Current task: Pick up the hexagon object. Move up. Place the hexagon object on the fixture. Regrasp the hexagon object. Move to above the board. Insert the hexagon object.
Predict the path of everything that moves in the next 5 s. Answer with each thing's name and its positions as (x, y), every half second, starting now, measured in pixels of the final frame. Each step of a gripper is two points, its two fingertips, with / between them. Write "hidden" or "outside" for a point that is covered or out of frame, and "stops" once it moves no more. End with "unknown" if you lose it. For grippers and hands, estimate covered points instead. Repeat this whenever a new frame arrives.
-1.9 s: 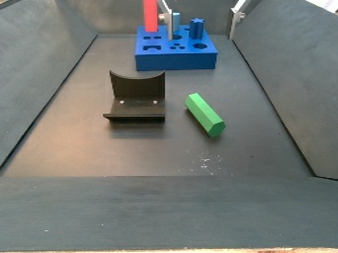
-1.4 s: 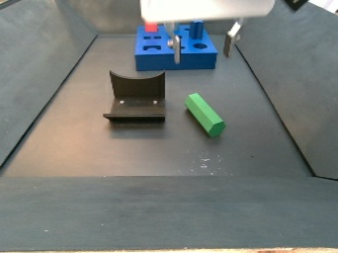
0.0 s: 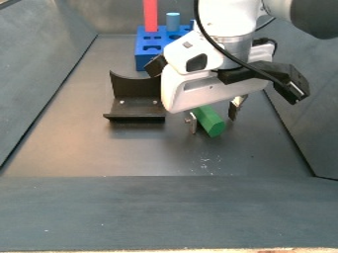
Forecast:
green hexagonal peg: (205, 115) (207, 114) (209, 111) (209, 105) (210, 95) (213, 79) (218, 57) (214, 35) (197, 17) (180, 3) (161, 6)
gripper: (195, 130)/(229, 119) (206, 128)/(222, 123) (206, 126)/(221, 121) (206, 124)/(221, 119) (208, 110)/(224, 105) (210, 93)/(227, 88) (214, 72)/(232, 68) (219, 48)/(238, 44) (187, 19)/(206, 20) (167, 13)/(186, 16) (148, 19)/(167, 22)

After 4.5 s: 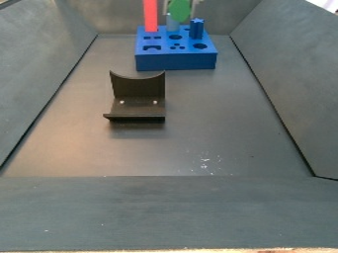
green hexagonal peg: (180, 3) (161, 6) (150, 14) (139, 21) (135, 45) hidden (134, 89) stops
gripper: (167, 13)/(186, 16) (148, 19)/(167, 22) (138, 30)/(159, 31) (127, 32)/(149, 32) (127, 60)/(147, 60) (127, 85)/(145, 85) (117, 101)/(154, 99) (111, 81)/(152, 79) (107, 56)/(151, 54) (108, 19)/(153, 16) (111, 9)/(154, 5)

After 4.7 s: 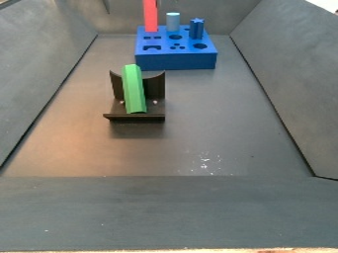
green hexagonal peg: (134, 89) (134, 89) (134, 89) (134, 89) (134, 89) (134, 89) (134, 89) (134, 89) (134, 86) (132, 71) (130, 56)
gripper: (110, 9)/(154, 5) (111, 10)/(154, 5) (110, 12)/(155, 6) (110, 10)/(156, 6) (110, 7)/(158, 5) (110, 8)/(157, 4) (117, 42)/(160, 38) (119, 70)/(159, 67) (120, 85)/(158, 83) (127, 85)/(150, 83) (126, 62)/(145, 61)

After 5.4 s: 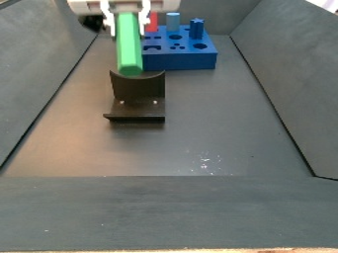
green hexagonal peg: (129, 44) hidden hidden hidden hidden hidden hidden hidden (190, 2) (192, 22) (197, 26)
gripper: (119, 36)/(140, 36) outside outside outside outside outside outside outside outside (186, 18)/(198, 20) (191, 19)/(204, 21)

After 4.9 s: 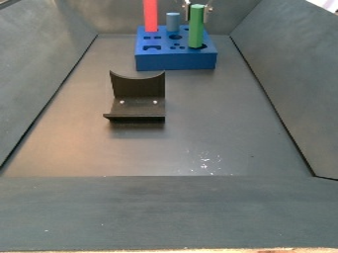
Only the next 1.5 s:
green hexagonal peg: (196, 26) (198, 27) (200, 35) (202, 40)
gripper: (190, 19)/(202, 21) (192, 20)/(204, 22) (197, 24)/(209, 26) (195, 38)/(207, 40)

